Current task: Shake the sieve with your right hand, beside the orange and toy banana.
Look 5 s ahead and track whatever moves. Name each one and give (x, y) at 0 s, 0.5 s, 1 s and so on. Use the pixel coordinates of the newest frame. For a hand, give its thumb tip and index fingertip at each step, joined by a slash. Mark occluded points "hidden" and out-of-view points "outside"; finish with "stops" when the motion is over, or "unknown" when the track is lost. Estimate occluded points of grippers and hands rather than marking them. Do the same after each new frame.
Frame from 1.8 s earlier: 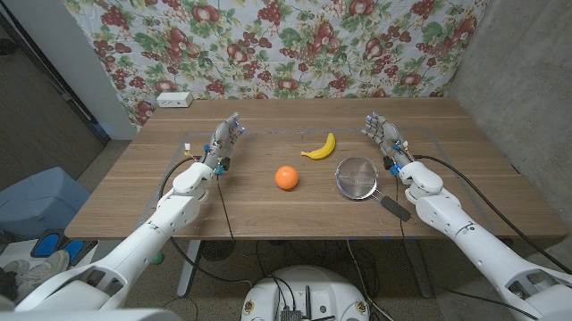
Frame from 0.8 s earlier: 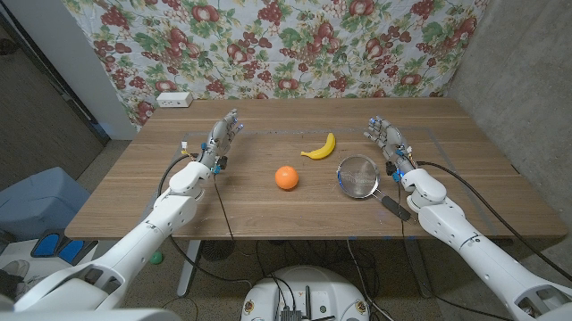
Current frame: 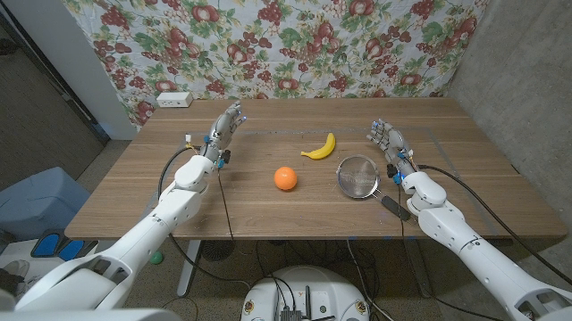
left robot hand: (237, 108)/(240, 102) (242, 104)/(245, 98) (248, 100)/(251, 95) (255, 98)/(256, 93) (266, 96)/(265, 92) (276, 96)/(274, 91) (286, 96)/(283, 90) (295, 98)/(294, 91) (303, 103)/(304, 95) (311, 108)/(314, 99) (318, 116)/(320, 105)
right robot hand: (382, 125)/(379, 119) (382, 127)/(380, 121) (383, 127)/(380, 122) (385, 126)/(382, 120) (387, 126)/(385, 120) (390, 126)/(387, 120) (392, 127)/(389, 120) (394, 127)/(392, 121) (397, 129)/(394, 123) (400, 131)/(396, 125) (402, 133)/(398, 127)

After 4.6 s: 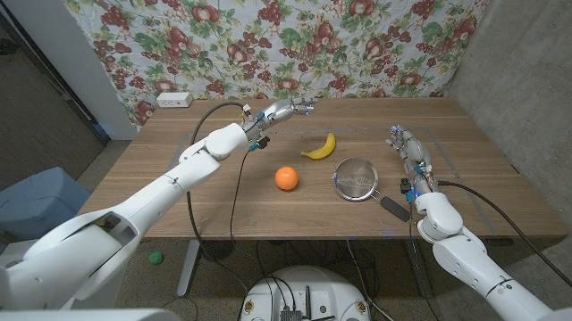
left robot hand: (313, 109)/(316, 100) (319, 118)/(321, 106) (325, 127)/(327, 112) (332, 136)/(333, 118) (335, 142)/(336, 124) (338, 149)/(339, 131) (341, 155)/(343, 138) (345, 160)/(347, 144) (348, 163)/(349, 149) (350, 167)/(351, 152) (349, 167)/(351, 155)
right robot hand: (400, 132)/(397, 126) (402, 134)/(398, 128) (403, 136)/(400, 129) (405, 137)/(401, 131) (406, 138)/(402, 132) (407, 140)/(404, 133) (409, 141)/(405, 134) (412, 143)/(407, 136) (414, 144)/(410, 137) stops

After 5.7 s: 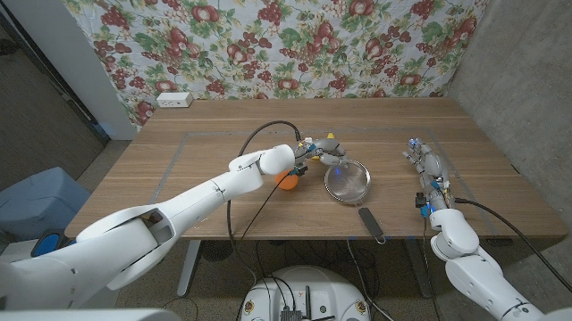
metal sieve with black handle: (354, 195) (355, 191) (356, 186) (356, 180) (353, 173) (351, 166) (350, 161) (350, 158) (350, 156) (350, 152) (349, 147)
left robot hand: (342, 162)/(345, 154) (344, 159)/(344, 151) (345, 156)/(344, 147) (345, 150)/(343, 141) (342, 143)/(341, 134) (338, 137)/(338, 128) (337, 133)/(338, 124) (336, 130)/(337, 122) (336, 128)/(337, 120) (336, 124)/(337, 116) (335, 120)/(337, 112)
right robot hand: (419, 146)/(414, 138) (420, 147)/(415, 139) (421, 147)/(416, 140) (421, 146)/(416, 139) (420, 145)/(415, 138) (418, 143)/(413, 138) (413, 143)/(409, 139) (407, 146)/(402, 144) (402, 149)/(397, 149) (397, 150)/(393, 154) (392, 152)/(390, 159)

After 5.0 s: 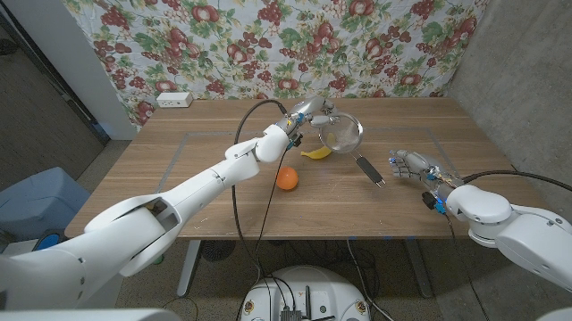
right robot hand: (392, 152)/(390, 159) (387, 152)/(385, 162) (383, 152)/(379, 164) (379, 153)/(375, 167) (377, 154)/(372, 170) (374, 154)/(368, 172) (371, 156)/(365, 172) (370, 161)/(363, 172) (369, 164)/(363, 172) stops

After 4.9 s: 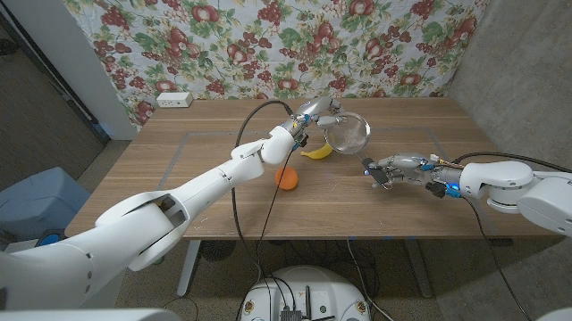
left robot hand: (342, 120)/(342, 111) (345, 118)/(344, 108) (349, 114)/(346, 102) (349, 112)/(342, 97) (341, 104)/(336, 90) (332, 96)/(329, 83) (319, 90)/(317, 80) (304, 88)/(304, 80) (293, 89)/(294, 82) (287, 91)/(288, 84) (284, 92)/(286, 85)
right robot hand: (369, 166)/(365, 173) (370, 165)/(366, 173) (370, 168)/(367, 176) (371, 167)/(368, 175) (372, 166)/(369, 174) (373, 164)/(369, 172) (373, 162)/(369, 170) (374, 160)/(369, 168) (373, 159)/(369, 167) (373, 158)/(369, 165) (373, 154)/(368, 161)

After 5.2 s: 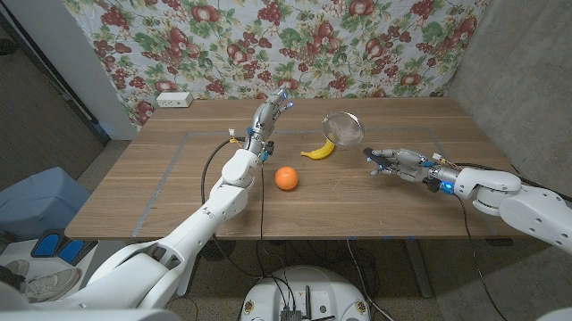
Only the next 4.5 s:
metal sieve with black handle: (355, 140) (361, 124) (366, 112) (364, 116) (359, 131) (359, 142) (358, 143) (359, 136) (363, 122) (368, 110)
right robot hand: (373, 152)/(368, 160) (379, 141)/(373, 148) (384, 133)/(378, 140) (382, 135)/(376, 142) (377, 146)/(373, 153) (376, 154)/(373, 161) (376, 154)/(372, 161) (377, 149)/(372, 156) (381, 139)/(375, 146) (385, 131)/(378, 138)

